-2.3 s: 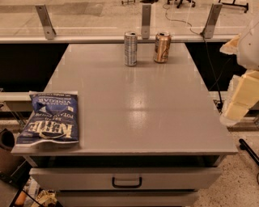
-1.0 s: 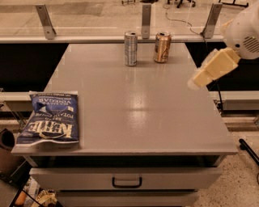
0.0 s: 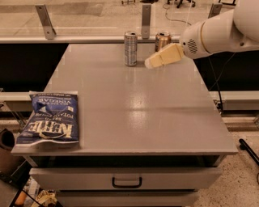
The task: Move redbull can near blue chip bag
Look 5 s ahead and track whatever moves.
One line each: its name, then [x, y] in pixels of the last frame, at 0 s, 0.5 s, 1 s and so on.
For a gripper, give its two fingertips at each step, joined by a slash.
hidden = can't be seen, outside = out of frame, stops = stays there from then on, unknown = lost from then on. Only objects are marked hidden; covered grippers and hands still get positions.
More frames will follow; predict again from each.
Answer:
silver Red Bull can: [131, 49] [131, 49] [131, 49] [131, 49] [131, 49] [131, 49] [131, 49] [124, 50] [121, 51] stops
robot gripper with yellow fingers: [147, 64]/[183, 34] [142, 61]/[177, 34] [129, 58]/[162, 35] [120, 55]/[151, 36] [114, 55]/[144, 37] [110, 57]/[140, 38] [106, 57]/[136, 40] [110, 52]/[127, 42] [112, 50]/[123, 43] stops

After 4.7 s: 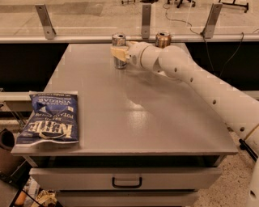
silver Red Bull can: [119, 51] [121, 49] [125, 44] [129, 44] [123, 50] [113, 61] [102, 76] [97, 89] [96, 99] [95, 103] [94, 108]
robot gripper with yellow fingers: [112, 49]/[121, 43] [113, 48]/[123, 41] [117, 42]/[127, 36] [120, 42]/[131, 34] [113, 48]/[125, 40] [102, 60]/[116, 50] [91, 76]/[105, 64] [85, 89]/[100, 77] [83, 100]/[98, 87] [82, 105]/[97, 91] [81, 110]/[96, 95]

